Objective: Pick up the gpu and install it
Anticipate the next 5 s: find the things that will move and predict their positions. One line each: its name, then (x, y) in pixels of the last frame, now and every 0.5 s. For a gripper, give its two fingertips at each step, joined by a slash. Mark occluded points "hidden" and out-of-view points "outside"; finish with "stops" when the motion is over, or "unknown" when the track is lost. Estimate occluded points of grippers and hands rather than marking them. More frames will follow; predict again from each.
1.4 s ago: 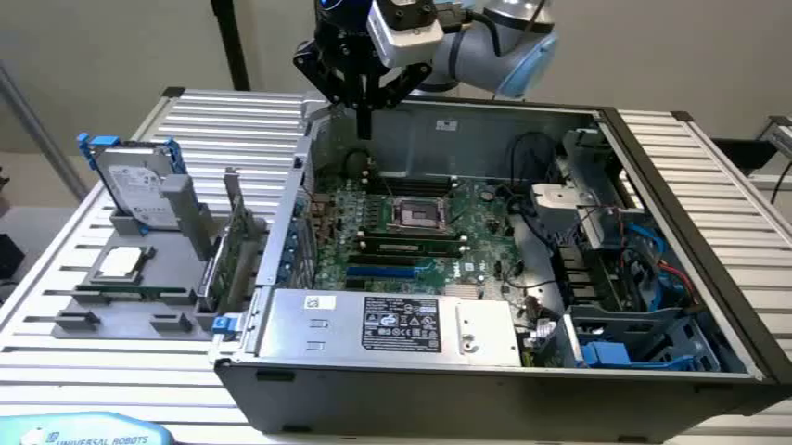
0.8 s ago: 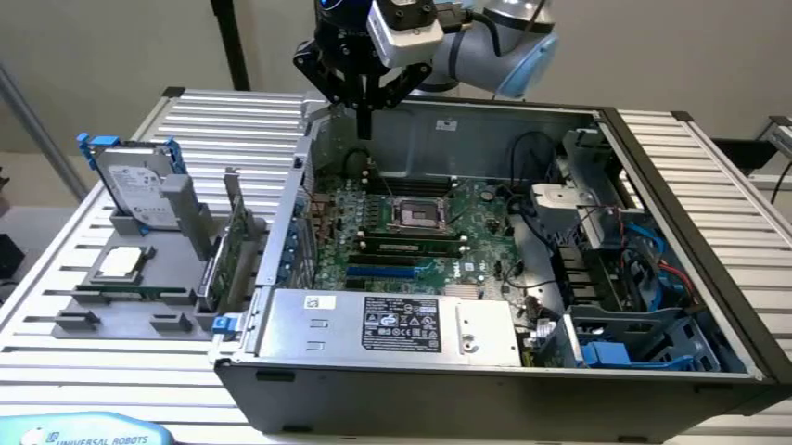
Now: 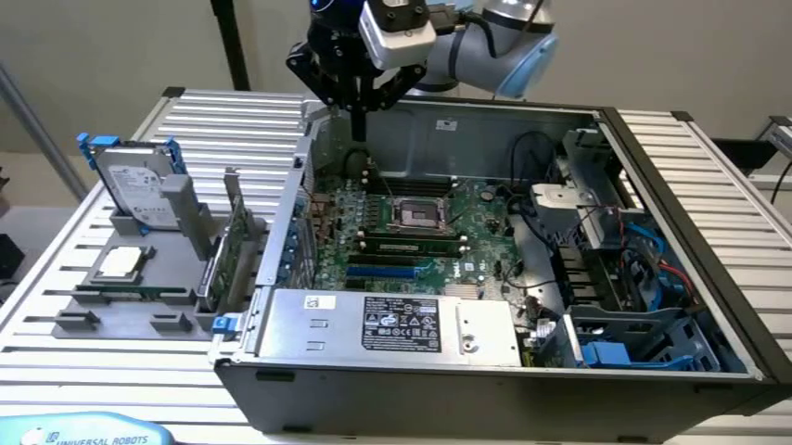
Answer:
gripper: (360, 137)/(359, 137) (339, 143)/(338, 143) (317, 147)/(316, 147) (295, 151)/(294, 151) (273, 155)/(272, 155) (251, 160)/(251, 160) (231, 165)/(230, 165) (210, 170)/(210, 170) (196, 172)/(195, 172) stops

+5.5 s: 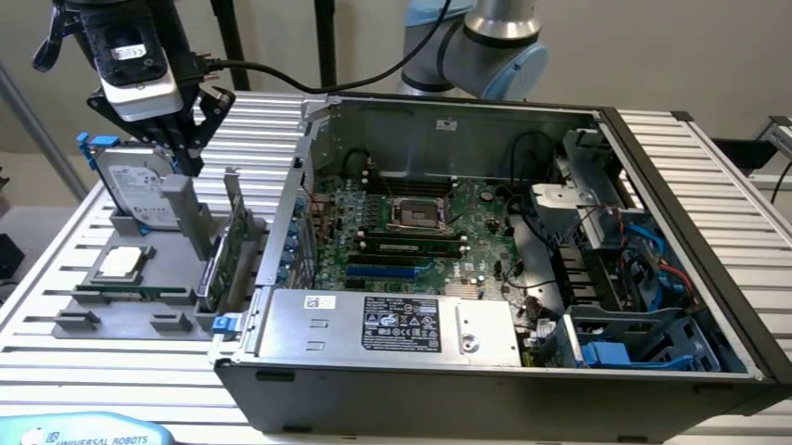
gripper: (195, 173)/(195, 173) (201, 173)/(189, 173) (210, 173)/(180, 172) (215, 178)/(179, 176) (216, 185)/(181, 183) (218, 191)/(184, 189) (220, 197)/(186, 195) (223, 203)/(189, 201) (226, 208)/(193, 206) (229, 214)/(197, 212) (231, 220)/(198, 218)

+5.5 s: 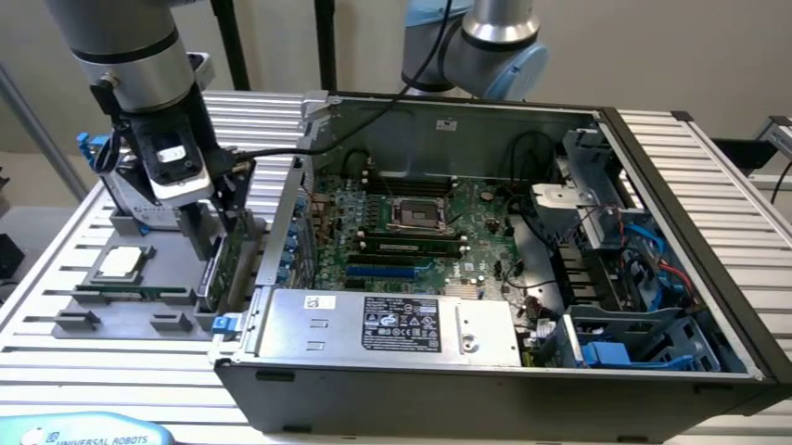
gripper: (231, 228)/(199, 227) (232, 237)/(200, 236) (233, 243)/(202, 242) (235, 248)/(204, 247) (237, 251)/(206, 250) (238, 251)/(207, 250) (235, 251)/(212, 250) (236, 252)/(213, 251) stops

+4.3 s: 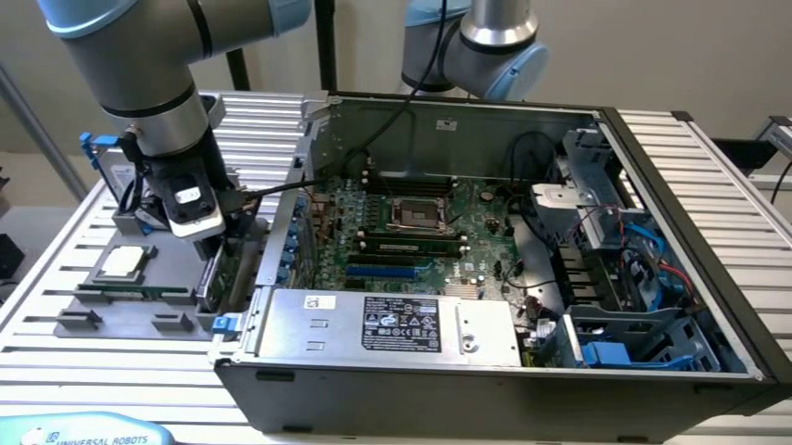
green graphics card: (226, 256) (226, 256) (226, 256) (225, 253) (223, 250) (221, 247) (217, 241) (213, 233) (212, 230) stops
gripper: (232, 253)/(218, 252) (232, 253)/(218, 252) (232, 253)/(218, 252) (232, 253)/(218, 252) (231, 251)/(217, 250) (228, 244)/(214, 243) (225, 235)/(211, 234) (222, 226)/(207, 226) (222, 225)/(207, 224) stops

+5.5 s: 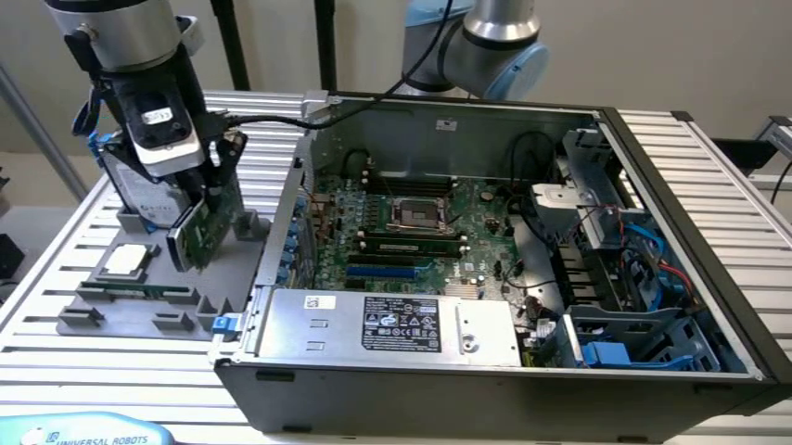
green graphics card: (207, 215) (205, 208) (206, 201) (209, 194) (207, 181) (210, 164) (217, 146) (236, 133) (255, 120) (275, 112) (299, 112)
gripper: (214, 207)/(200, 206) (212, 196)/(197, 195) (215, 187)/(200, 187) (217, 177)/(202, 177) (214, 162)/(198, 162) (214, 144)/(197, 145) (226, 126)/(209, 126) (243, 109)/(226, 109) (264, 96)/(247, 96) (287, 89)/(270, 89) (311, 86)/(293, 86)

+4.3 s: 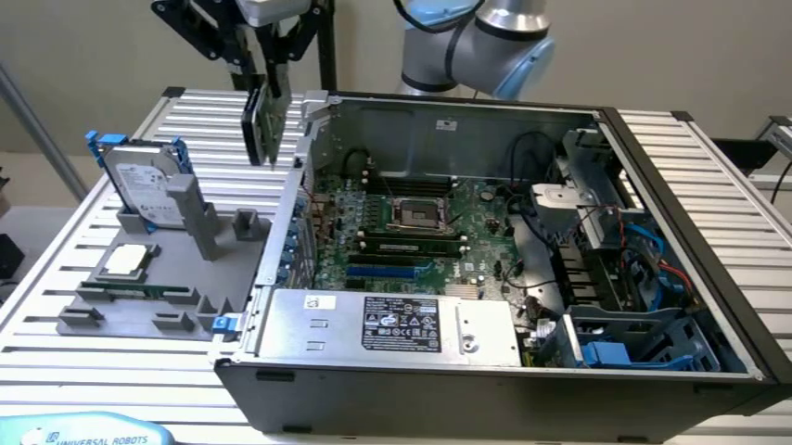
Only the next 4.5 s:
green graphics card: (266, 112) (289, 112) (313, 112) (337, 114) (361, 119) (386, 124) (408, 129) (419, 136) (429, 143) (440, 151)
gripper: (278, 91)/(260, 91) (301, 87)/(284, 87) (325, 86)/(308, 86) (348, 87)/(331, 87) (372, 93)/(355, 93) (394, 100)/(377, 101) (416, 109)/(400, 109) (437, 117)/(421, 117) (449, 125)/(433, 126) (445, 130)/(430, 131)

